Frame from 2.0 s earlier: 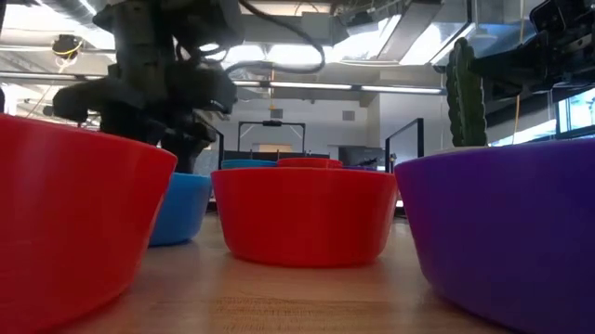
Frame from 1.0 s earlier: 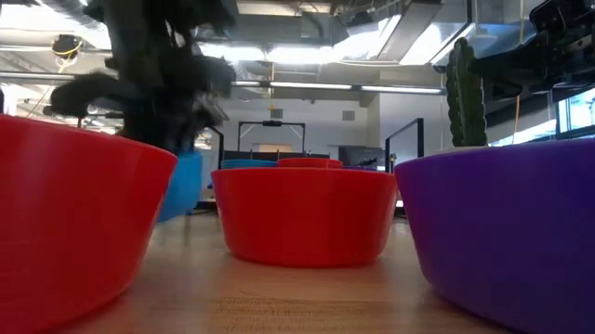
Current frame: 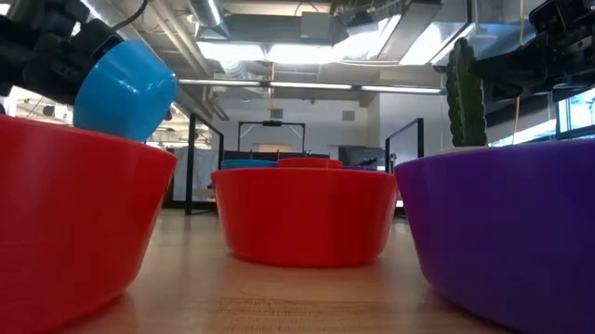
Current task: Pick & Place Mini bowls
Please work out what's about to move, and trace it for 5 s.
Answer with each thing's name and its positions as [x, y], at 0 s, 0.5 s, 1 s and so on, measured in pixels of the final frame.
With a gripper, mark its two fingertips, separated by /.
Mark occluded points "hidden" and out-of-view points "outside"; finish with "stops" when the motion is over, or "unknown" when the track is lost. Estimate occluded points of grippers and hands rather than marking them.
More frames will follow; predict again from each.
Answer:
blue mini bowl: [124, 92] [142, 32] [229, 6] [243, 86] [252, 144] [254, 160] [253, 164] [252, 165] stops
robot's left gripper: [161, 112]/[160, 112] [177, 49]/[177, 49] [231, 17]/[231, 17] [256, 96]/[256, 96] [249, 150]/[249, 150] [253, 163]/[253, 163] [253, 163]/[253, 163] [251, 153]/[252, 152] [261, 136]/[263, 136] [269, 124]/[269, 124] outside

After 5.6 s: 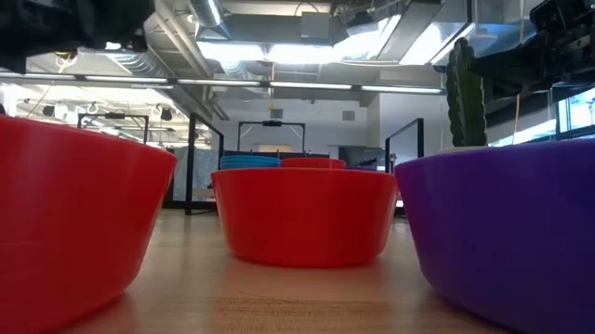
robot's left gripper: [151, 5]/[151, 5] [133, 18]/[133, 18] [130, 34]/[129, 34] [130, 32]/[129, 32] [131, 31]/[130, 31] [132, 25]/[131, 25] [131, 21]/[130, 20] [131, 16]/[131, 16] [132, 10]/[131, 10] stops
robot's right gripper: [462, 59]/[461, 60] [462, 52]/[460, 53] [462, 52]/[460, 53] [461, 52]/[461, 52] [460, 54]/[460, 54] [461, 56]/[459, 57] [461, 57]/[460, 58] [461, 57]/[460, 58] [461, 57]/[460, 58] [466, 24]/[465, 25] [394, 11]/[393, 12]

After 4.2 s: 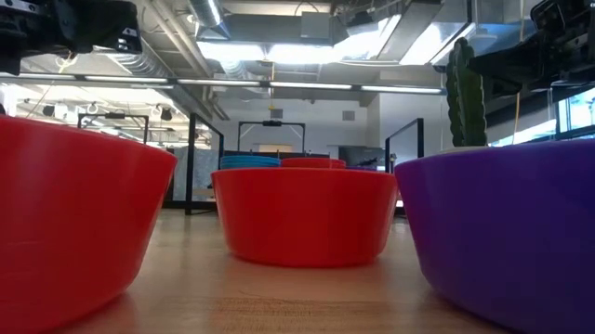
red mini bowl: [305, 216] [305, 216] [305, 216] [305, 216] [305, 216] [306, 216] [313, 213] [312, 66] hidden [495, 2] [490, 8]
robot's right gripper: [461, 57]/[460, 58] [456, 11]/[455, 13] [362, 5]/[361, 7] [288, 38]/[282, 49] [275, 113]/[264, 124] [262, 164]/[256, 168] [267, 176]/[266, 177] [265, 68]/[265, 68] outside outside outside

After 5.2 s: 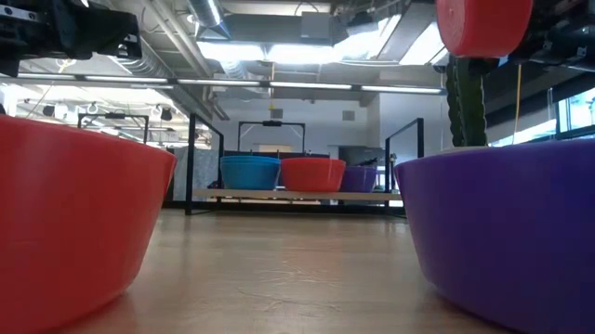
red mini bowl: [485, 13] [477, 21] [483, 19] [499, 12] [499, 19] [503, 19] [493, 11] [399, 15] [313, 44] [313, 93] [312, 143]
robot's left gripper: [132, 21]/[131, 21] [132, 21]/[131, 21] [132, 23]/[131, 22] [132, 23]/[131, 22] [132, 23]/[131, 22] [132, 23]/[131, 22] [132, 26]/[131, 26] [132, 28]/[131, 28] [132, 28]/[131, 28] [131, 33]/[131, 33] [131, 33]/[130, 33]
robot's right gripper: [448, 6]/[447, 6] [442, 23]/[441, 23] [448, 9]/[448, 9] [461, 7]/[460, 7] [459, 15]/[459, 15] [462, 12]/[461, 13] [462, 3]/[461, 4] [370, 12]/[370, 13] [310, 49]/[310, 49] [308, 115]/[308, 115] [315, 128]/[315, 128]

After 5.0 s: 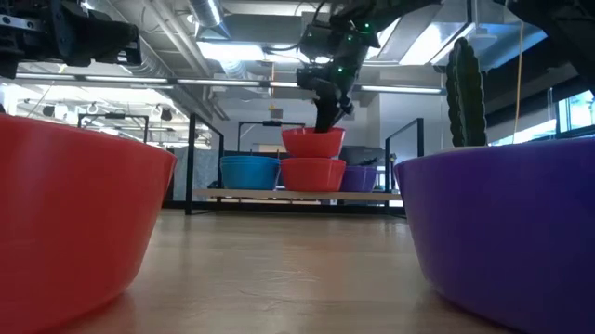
red mini bowl: [312, 143] [310, 142] [311, 151] [312, 154] [313, 157] [314, 161] [314, 165] stops
robot's right gripper: [315, 128]/[315, 128] [312, 127]/[312, 127] [313, 136]/[313, 137] [314, 141]/[315, 142] [310, 140]/[313, 140] [305, 113]/[310, 114] [312, 128]/[312, 128] [306, 130]/[306, 130] outside outside outside

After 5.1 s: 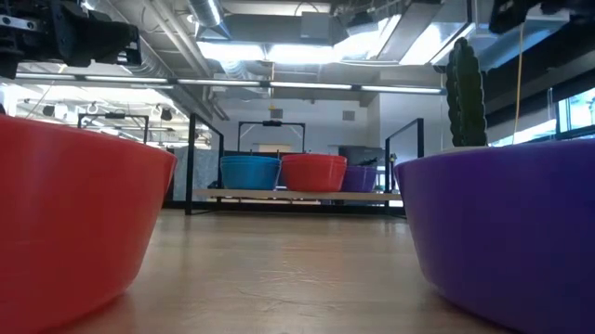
robot's right gripper: outside outside [468, 1]/[468, 2] [468, 5]/[468, 5] [468, 7]/[468, 7] [467, 3]/[467, 3] outside outside outside outside outside

